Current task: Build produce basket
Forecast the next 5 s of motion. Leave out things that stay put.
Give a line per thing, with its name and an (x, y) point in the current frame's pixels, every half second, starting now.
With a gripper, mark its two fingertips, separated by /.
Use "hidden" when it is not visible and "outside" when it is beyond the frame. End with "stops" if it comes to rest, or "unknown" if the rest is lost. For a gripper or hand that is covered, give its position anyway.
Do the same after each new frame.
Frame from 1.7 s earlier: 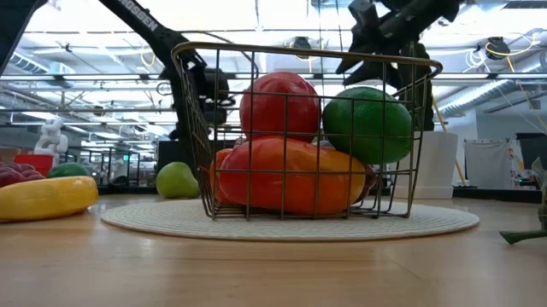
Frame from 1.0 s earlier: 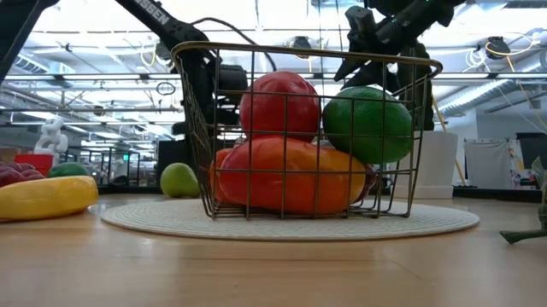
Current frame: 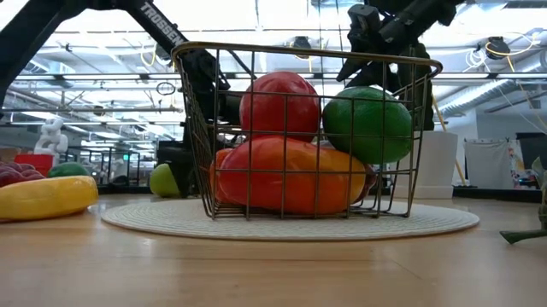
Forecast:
light green pear: (170, 181) (171, 181) (173, 181) (172, 182) (169, 182) (168, 180) (172, 175) (186, 161) (229, 107) (256, 54) hidden
robot's left gripper: (200, 191)/(187, 195) (196, 190)/(182, 194) (198, 192)/(180, 195) (196, 190)/(178, 193) (190, 197)/(172, 201) (186, 198)/(174, 201) (194, 185)/(186, 189) (211, 171)/(205, 175) (250, 113)/(250, 114) (286, 19)/(292, 12) outside
robot's right gripper: (339, 79)/(345, 89) (340, 78)/(345, 88) (340, 76)/(345, 87) (341, 70)/(344, 82) (343, 60)/(345, 74) (346, 51)/(346, 66) (347, 52)/(347, 67) (352, 56)/(352, 71) (358, 41)/(357, 57) (361, 44)/(360, 59) (367, 37)/(365, 51)

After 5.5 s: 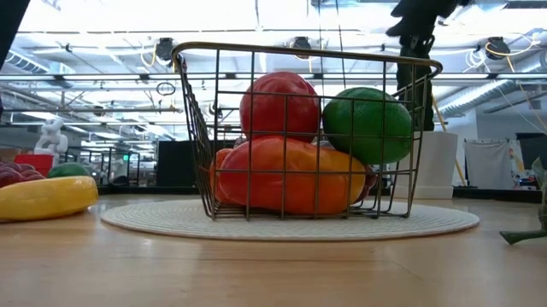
robot's left gripper: outside outside outside outside outside outside outside outside outside (288, 14)/outside (273, 82)/(282, 78)
robot's right gripper: (391, 16)/(388, 32) outside/(398, 14) outside outside outside outside outside outside outside outside outside

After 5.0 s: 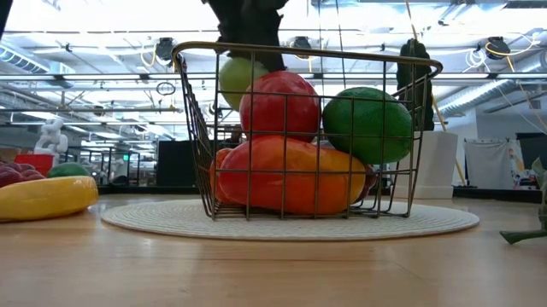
light green pear: (244, 84) (238, 114) (230, 137) stops
robot's left gripper: (273, 82)/(282, 78) (268, 108)/(273, 108) (261, 122)/(267, 123) (261, 85)/(272, 78) (224, 54)/(229, 47) (195, 68)/(199, 62) (218, 57)/(222, 48) (224, 54)/(228, 45) (232, 48)/(237, 38) stops
robot's right gripper: outside outside outside outside outside outside/(505, 5) outside outside outside outside outside

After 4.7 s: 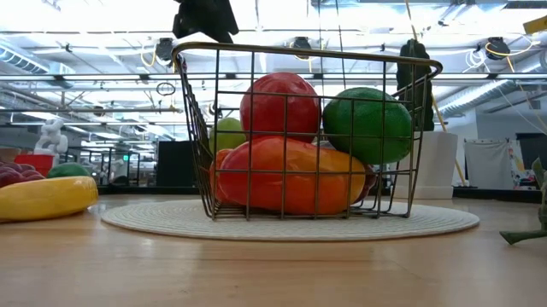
robot's left gripper: (231, 46)/(236, 35) (232, 45)/(237, 34) (232, 45)/(237, 35) (233, 46)/(237, 35) (233, 46)/(237, 36) (233, 47)/(237, 37) (237, 45)/(242, 35) (251, 35)/(258, 23) (269, 21)/(278, 10) stops

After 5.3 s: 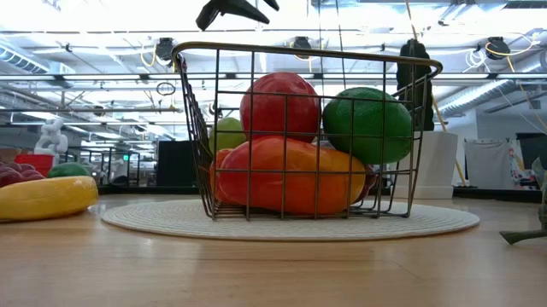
small green lime: hidden hidden hidden hidden hidden (364, 3) (346, 1) (317, 12) (299, 28) (308, 73) hidden
robot's left gripper: (271, 21)/(279, 9) (269, 22)/(278, 11) (269, 22)/(278, 11) (270, 22)/(278, 11) (271, 12)/outside (261, 13)/outside (237, 12)/outside (226, 29)/(232, 16) (215, 45)/(222, 35) (220, 63)/(227, 56) (199, 83)/(208, 79)
robot's right gripper: outside outside outside outside outside outside/(369, 15) outside/(363, 18) (318, 1)/(322, 26) (299, 13)/(307, 35) (310, 72)/(316, 84) (320, 94)/(323, 102)

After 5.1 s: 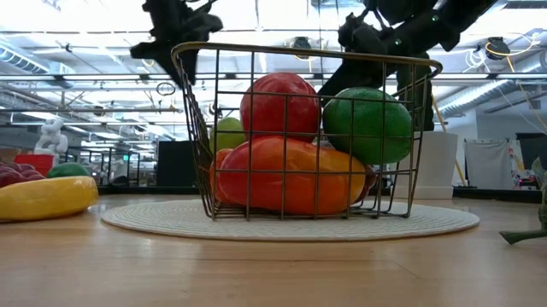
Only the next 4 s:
dark green avocado: (69, 177) (69, 177) (69, 177) (69, 177) (69, 177) (72, 177) (76, 177) (102, 168) (167, 120)
robot's left gripper: (187, 88)/(196, 84) (141, 104)/(163, 104) (91, 135)/(118, 142) (50, 146)/(92, 163) (52, 162)/(97, 175) (46, 180)/(94, 191) (58, 182)/(103, 192) (76, 180)/(114, 186) (159, 135)/(188, 129)
robot's right gripper: (320, 94)/(323, 103) (318, 59)/(323, 71) (323, 52)/(331, 67) (323, 52)/(331, 67) (327, 61)/(334, 74) (328, 63)/(334, 76) (330, 65)/(336, 78) (330, 64)/(336, 78) (326, 53)/(333, 70)

